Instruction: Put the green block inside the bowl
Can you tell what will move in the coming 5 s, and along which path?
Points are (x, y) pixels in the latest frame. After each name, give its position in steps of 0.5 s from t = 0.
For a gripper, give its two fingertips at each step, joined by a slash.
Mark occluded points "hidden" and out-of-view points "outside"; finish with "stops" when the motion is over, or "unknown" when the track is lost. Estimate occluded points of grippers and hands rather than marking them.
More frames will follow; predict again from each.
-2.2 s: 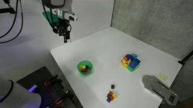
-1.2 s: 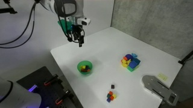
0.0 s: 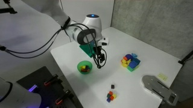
gripper: (101, 62)/(95, 57) (105, 70)/(99, 64) (107, 72)/(101, 65) (108, 74)/(102, 68) (114, 81)/(106, 74) (117, 84)/(109, 79) (118, 85)/(109, 80) (117, 86)/(109, 81) (117, 89)/(108, 84) (115, 88)/(110, 85) (114, 86)/(111, 84)

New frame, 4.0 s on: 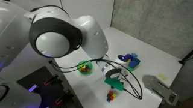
dark green block: (113, 87) (112, 86) (112, 86) (111, 82) (109, 73) (100, 70) (91, 67) (83, 65) (82, 67) (81, 68) (80, 69)
gripper: (117, 89)/(108, 84) (115, 88)/(110, 85) (114, 86)/(111, 84) (113, 81)/(110, 80) (112, 73)/(109, 72) (103, 67)/(101, 65) (92, 66)/(89, 65) (85, 65)/(83, 63) (84, 65)/(81, 63) (88, 66)/(81, 62) (93, 65)/(87, 60)

